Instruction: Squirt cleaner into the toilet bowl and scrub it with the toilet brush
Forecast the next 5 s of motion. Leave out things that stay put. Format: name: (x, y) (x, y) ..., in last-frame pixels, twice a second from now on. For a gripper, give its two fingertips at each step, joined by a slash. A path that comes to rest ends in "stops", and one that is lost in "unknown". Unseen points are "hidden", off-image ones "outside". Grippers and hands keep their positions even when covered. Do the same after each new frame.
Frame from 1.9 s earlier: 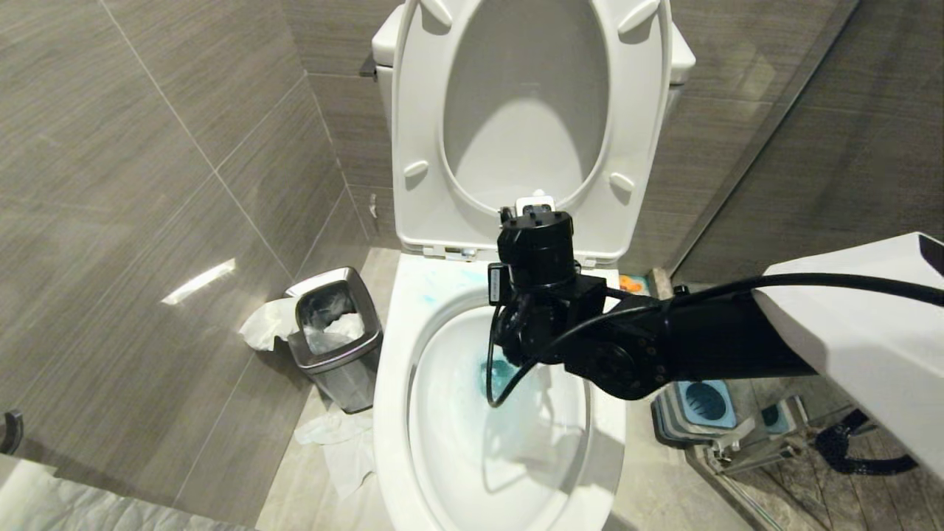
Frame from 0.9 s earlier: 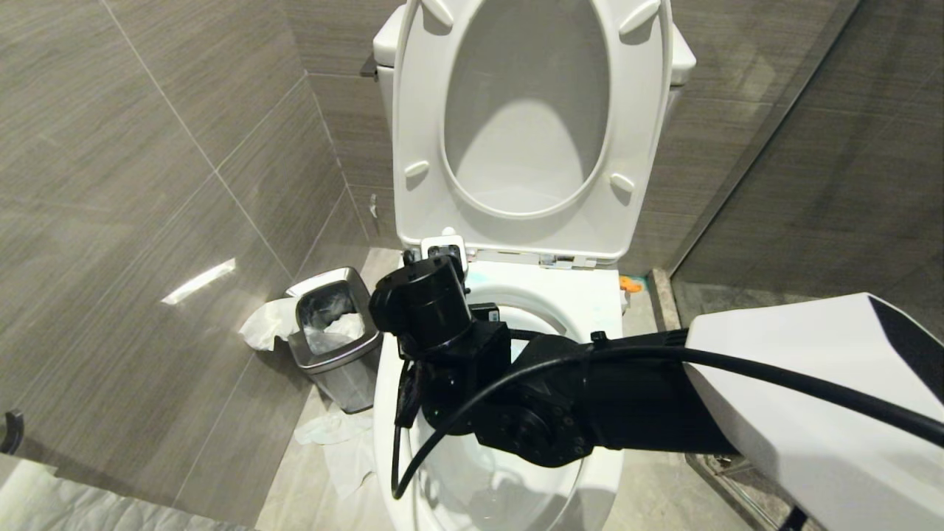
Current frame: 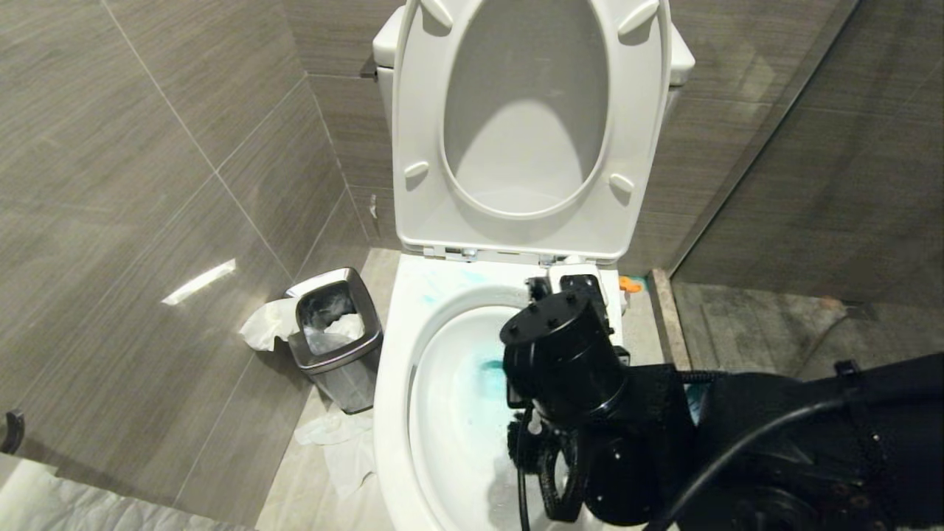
white toilet brush with black bristles: (549, 376) (579, 325) (530, 313) (476, 303) hidden hidden (573, 327) (543, 285) (499, 299) (460, 338) hidden
robot's right gripper: (542, 342)/(552, 342) (585, 299)/(595, 300) (531, 259)/(540, 260) (459, 274)/(468, 275) (432, 348)/(442, 347) (517, 369)/(528, 368) (575, 299)/(585, 299) (540, 264)/(549, 265) (487, 272)/(496, 272) (456, 328)/(465, 327) (454, 361)/(463, 360)

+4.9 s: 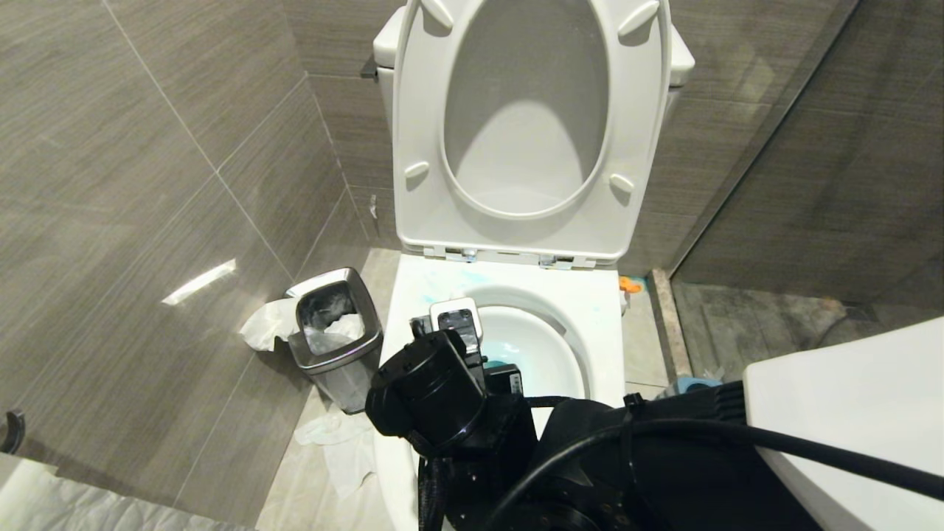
white toilet brush with black bristles: hidden hidden (472, 299) hidden hidden hidden hidden (503, 282) (506, 280) (509, 280) (490, 319)
robot's right gripper: (458, 364)/(468, 363) (431, 335)/(441, 334) (460, 282)/(468, 282) (501, 252)/(509, 252) (538, 294)/(546, 293) (492, 352)/(502, 351) (456, 334)/(465, 333) (481, 275)/(489, 276) (509, 247)/(517, 248) (505, 257)/(513, 258) (482, 304)/(490, 304)

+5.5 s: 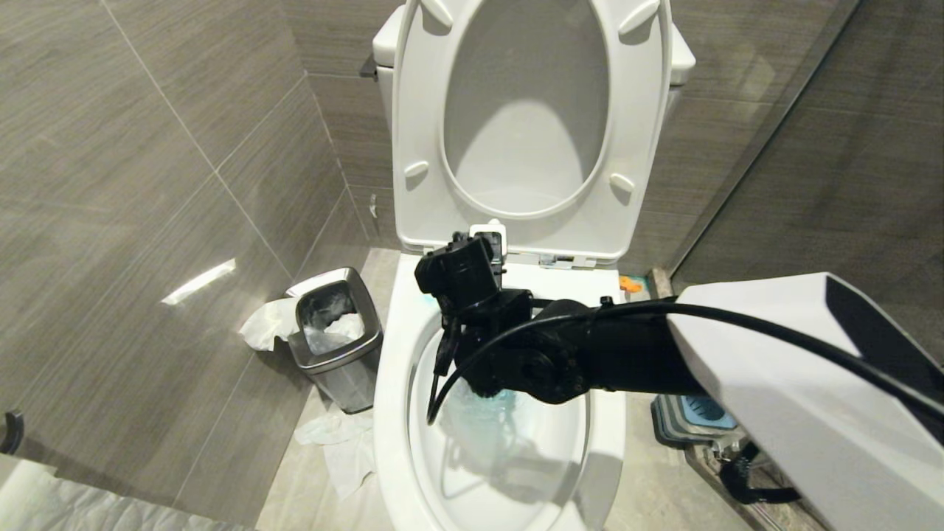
white toilet brush with black bristles: (490, 310) (501, 261) (498, 274) (494, 298) (499, 309) (511, 253) (538, 243) (527, 272) (527, 268) (496, 268) (459, 303)
robot's right gripper: (483, 289)/(491, 289) (506, 226)/(516, 227) (499, 242)/(508, 243) (489, 277)/(497, 277) (496, 293)/(503, 294) (514, 217)/(524, 218) (543, 211)/(554, 212) (527, 248)/(536, 248) (524, 249)/(532, 249) (491, 248)/(499, 248) (449, 281)/(458, 280)

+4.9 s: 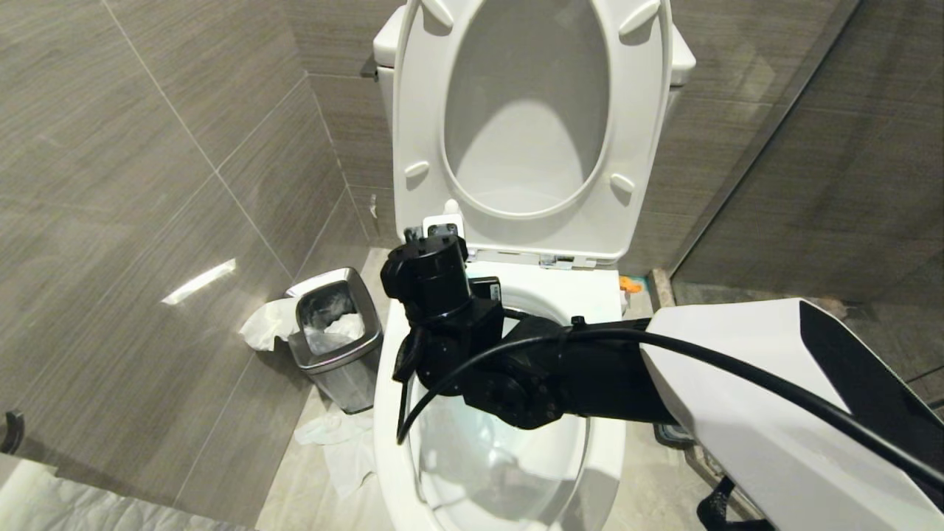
white toilet brush with black bristles: (460, 295) (463, 347) (513, 361) (521, 297) (503, 280) (482, 313) (494, 279) (515, 228) (527, 209) stops
robot's right gripper: (452, 275)/(461, 274) (450, 345)/(460, 343) (509, 338)/(518, 336) (527, 272)/(536, 271) (496, 263)/(504, 263) (480, 295)/(488, 295) (482, 283)/(490, 282) (509, 211)/(519, 211) (518, 184)/(529, 184) stops

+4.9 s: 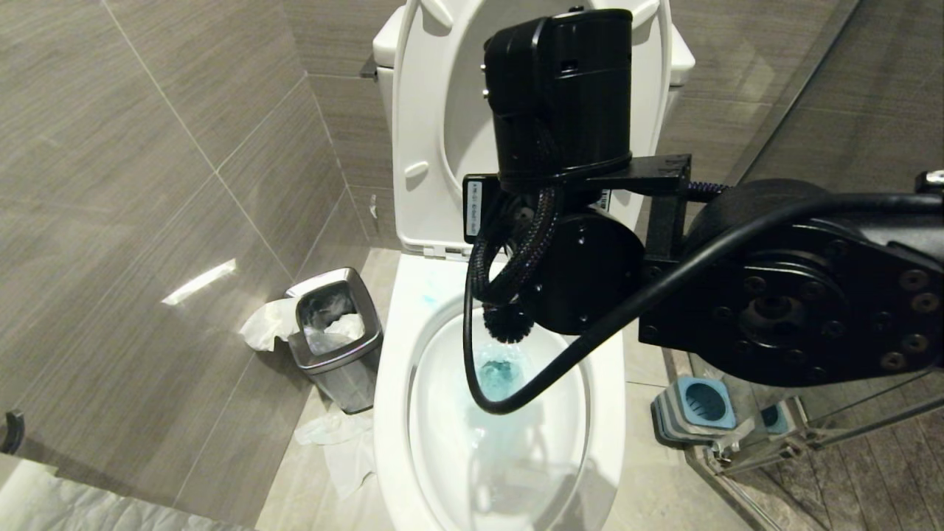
white toilet brush with black bristles: (524, 209) (523, 214) (517, 226) (509, 233) (506, 234) (506, 243) (523, 225) (581, 190) (663, 188) (745, 209) (786, 241)
robot's right gripper: (517, 184)/(529, 184) (517, 185)/(529, 185) (505, 199)/(518, 199) (497, 199)/(510, 199) (495, 216)/(508, 215) (495, 219)/(507, 218) (506, 204)/(518, 204) (576, 165)/(588, 164) (669, 172)/(682, 172) (763, 173)/(775, 174) (792, 217)/(802, 219)

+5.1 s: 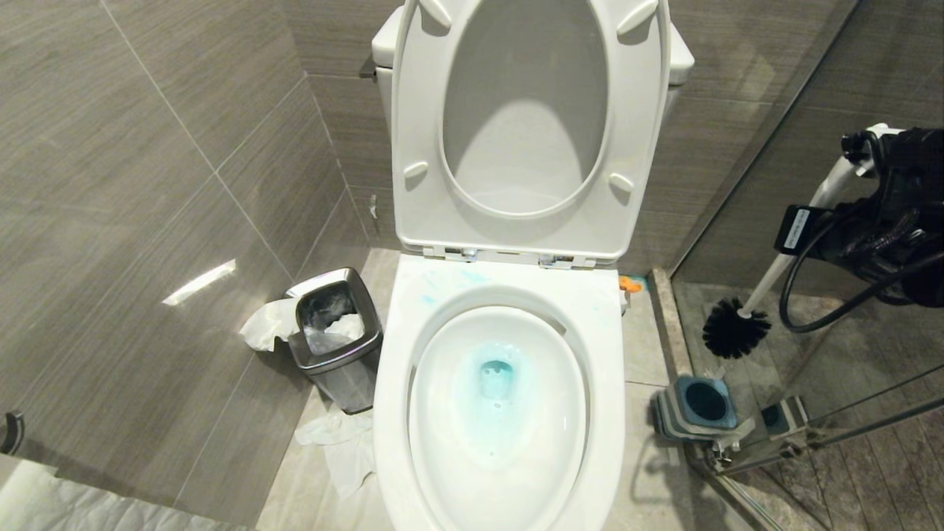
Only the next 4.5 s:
white toilet brush with black bristles: (789, 246) (785, 283) (778, 308) (760, 329) (750, 344) (747, 357) (743, 369) (746, 376) stops
robot's right gripper: (794, 223)/(804, 224) (794, 260)/(803, 261) (789, 284)/(798, 286) (767, 298)/(775, 300) (752, 318)/(760, 320) (753, 342)/(760, 344) (751, 355)/(758, 357) (740, 355)/(774, 362) (741, 375)/(799, 384) (762, 374)/(818, 380)

